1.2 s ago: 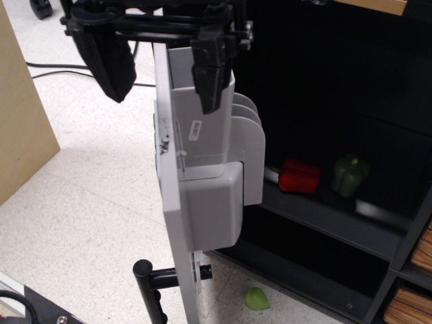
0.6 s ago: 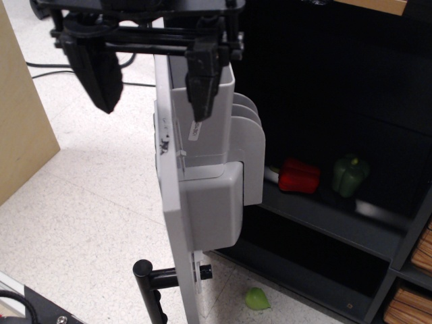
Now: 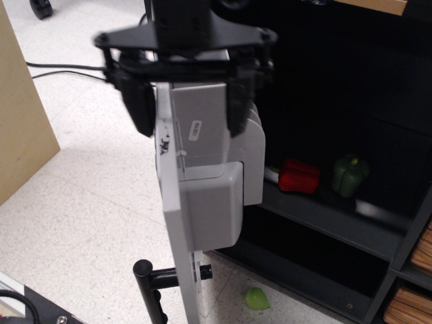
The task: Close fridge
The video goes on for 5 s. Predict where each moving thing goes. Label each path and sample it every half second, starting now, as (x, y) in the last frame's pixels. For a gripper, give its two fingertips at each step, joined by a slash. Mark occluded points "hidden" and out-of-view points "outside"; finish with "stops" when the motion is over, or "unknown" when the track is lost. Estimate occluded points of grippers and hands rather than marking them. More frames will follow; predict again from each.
gray toy fridge door: (194, 180) (246, 172) (263, 169) (270, 167) (270, 167) (278, 161) (287, 152) (288, 146) (288, 143) (288, 140) (288, 138)
black robot gripper: (149, 136)/(234, 136) (223, 97)/(304, 93) (224, 85)/(310, 84) (215, 119)/(293, 130) (198, 184)/(261, 211) (239, 166)/(299, 192) (279, 152)/(339, 177) (313, 145)/(371, 170) (329, 137)/(386, 160) (334, 135)/(390, 155) (337, 134)/(392, 153)

